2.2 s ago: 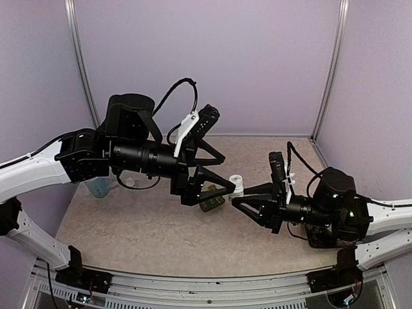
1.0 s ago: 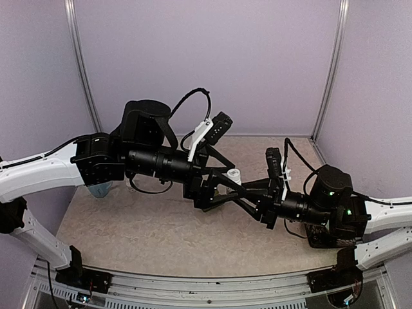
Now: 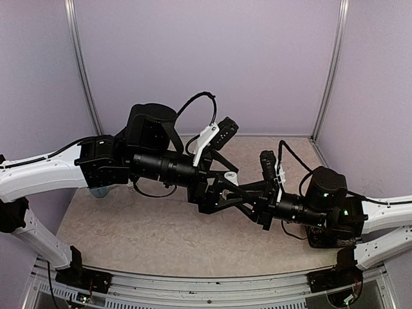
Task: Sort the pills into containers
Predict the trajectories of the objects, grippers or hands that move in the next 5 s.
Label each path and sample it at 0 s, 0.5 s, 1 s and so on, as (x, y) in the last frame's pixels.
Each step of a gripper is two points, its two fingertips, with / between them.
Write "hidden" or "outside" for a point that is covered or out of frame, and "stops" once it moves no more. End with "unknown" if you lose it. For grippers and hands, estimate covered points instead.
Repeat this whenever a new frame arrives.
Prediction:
white pill bottle: (230, 187) (227, 188) (224, 190) (220, 192) (224, 187) (229, 181) (229, 182) (229, 182) stops
white bottle cap: (231, 176) (227, 177) (223, 179) (220, 180) (224, 175) (230, 170) (230, 170) (230, 171) stops
robot's left gripper: (238, 173)/(249, 199) (239, 174)/(251, 200) (239, 175)/(251, 202) (240, 176)/(251, 203) (238, 173)/(250, 200) (231, 162)/(244, 188) (232, 163)/(244, 189) (233, 166)/(245, 191) (234, 169)/(247, 195) stops
robot's right gripper: (229, 195)/(231, 191) (225, 196)/(228, 191) (223, 198)/(226, 193) (219, 199)/(221, 194) (220, 197)/(222, 192) (226, 190)/(229, 185) (227, 190)/(229, 185) (226, 191)/(229, 186) (224, 194)/(226, 189) (223, 195)/(226, 190) (226, 192)/(229, 186)

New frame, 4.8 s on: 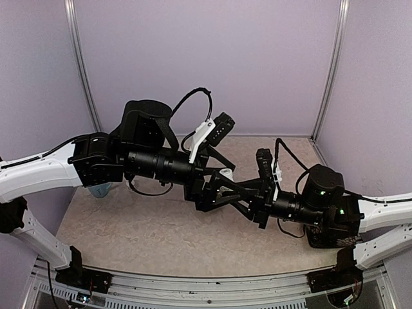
white pill bottle: (226, 185) (227, 183) (228, 185) (227, 189) (226, 192) (225, 193) (225, 193) (225, 193) (225, 193) (226, 193) (228, 191)
white bottle cap: (226, 173) (228, 171) (228, 174) (226, 178) (224, 180) (223, 182) (222, 182) (222, 182) (222, 182) (223, 182) (225, 180)
robot's left gripper: (235, 170)/(247, 196) (230, 163)/(243, 189) (210, 143)/(229, 159) (221, 161)/(232, 175) (222, 176)/(229, 187) (223, 178)/(230, 189) (223, 177)/(229, 187) (224, 178)/(228, 184) (222, 177)/(228, 187) (224, 180)/(227, 186) (220, 180)/(224, 188)
robot's right gripper: (224, 193)/(227, 188) (226, 191)/(229, 186) (226, 191)/(229, 186) (225, 197)/(228, 192) (223, 200)/(226, 195) (222, 200)/(225, 195) (222, 201)/(225, 195) (222, 201)/(225, 195) (222, 201)/(225, 195) (222, 202)/(225, 196) (226, 198)/(229, 193)

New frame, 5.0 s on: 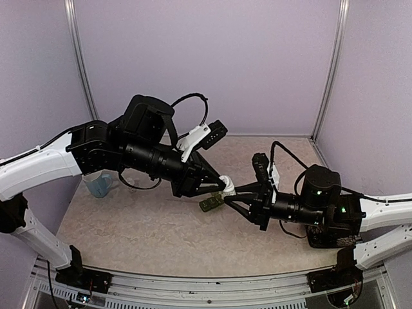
white bottle cap: (225, 180) (228, 174) (227, 173) (226, 175) (224, 177) (224, 177) (225, 177) (224, 180) (224, 181) (222, 185) (215, 235)
robot's left gripper: (220, 180)/(224, 188) (220, 166)/(228, 176) (220, 164)/(227, 174) (222, 165)/(229, 176) (220, 171)/(227, 181) (221, 173)/(228, 184) (221, 172)/(227, 181) (223, 177)/(226, 183) (223, 179)/(228, 186) (222, 177)/(229, 187) (224, 175)/(230, 184)

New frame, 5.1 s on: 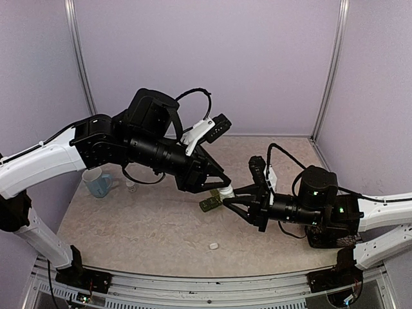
white pill bottle: (226, 191) (237, 198) (250, 208) (245, 215) (235, 217) (234, 218) (233, 218) (233, 218) (228, 215) (213, 222) (199, 230)
robot's left gripper: (222, 173)/(229, 183) (180, 185)/(198, 201) (174, 213)/(193, 226) (165, 203)/(185, 211) (194, 189)/(205, 214) (220, 196)/(228, 217) (229, 209)/(232, 221) (229, 213)/(231, 219) (226, 211)/(228, 216) (205, 217)/(208, 221) (194, 226)/(200, 233)
robot's right gripper: (224, 201)/(227, 195) (235, 208)/(238, 203) (248, 215)/(251, 210) (244, 222)/(248, 217) (233, 224)/(236, 218) (229, 226)/(232, 220) (230, 225)/(233, 219) (230, 226)/(233, 219) (228, 230)/(237, 214) (229, 235)/(240, 217) (227, 237)/(238, 220)

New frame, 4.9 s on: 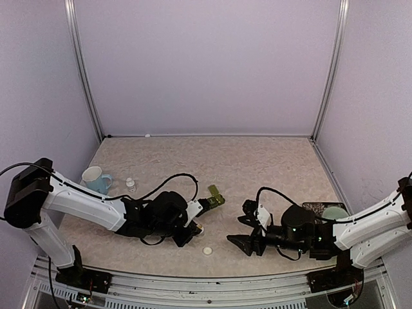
white bottle cap: (207, 250) (207, 250) (207, 250) (207, 250) (206, 250) (207, 244) (209, 228) (210, 217) (209, 211) stops
robot's left gripper: (196, 227)/(199, 231) (184, 220)/(201, 239) (159, 206)/(182, 221) (153, 206)/(176, 219) (150, 206)/(173, 220) (149, 205)/(173, 217) (157, 195)/(173, 211) (189, 194)/(198, 222) (200, 197)/(207, 231) (205, 202)/(210, 226) (205, 203)/(209, 220)
robot's right gripper: (228, 237)/(239, 220) (222, 240)/(233, 223) (202, 244)/(209, 232) (204, 249)/(209, 241) (205, 248)/(208, 243) (206, 247)/(206, 247) (210, 225)/(210, 225) (212, 209)/(212, 209) (210, 207)/(210, 207) (207, 209)/(207, 208) (206, 209)/(206, 209)

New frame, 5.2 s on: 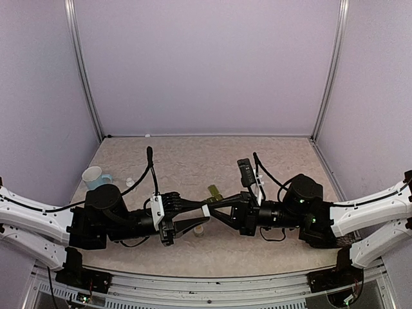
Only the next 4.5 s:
white bottle cap: (206, 211) (206, 210) (193, 206) (182, 205) (176, 201) (171, 198) (174, 198) (174, 200) (181, 214) (189, 221)
robot's left gripper: (205, 205)/(208, 218) (205, 204)/(208, 215) (191, 203)/(195, 212) (177, 204)/(182, 211) (170, 199)/(175, 205) (168, 198)/(173, 203) (171, 197)/(176, 203) (171, 200)/(176, 205) (178, 216)/(183, 220) (188, 225)/(193, 229)
robot's right gripper: (206, 209)/(206, 209) (206, 210)/(208, 203) (218, 226)/(224, 209) (205, 251)/(213, 236) (197, 242)/(204, 231) (197, 239)/(203, 230) (197, 236)/(202, 228) (197, 236)/(200, 230) (201, 237)/(204, 232) (200, 241)/(203, 235)

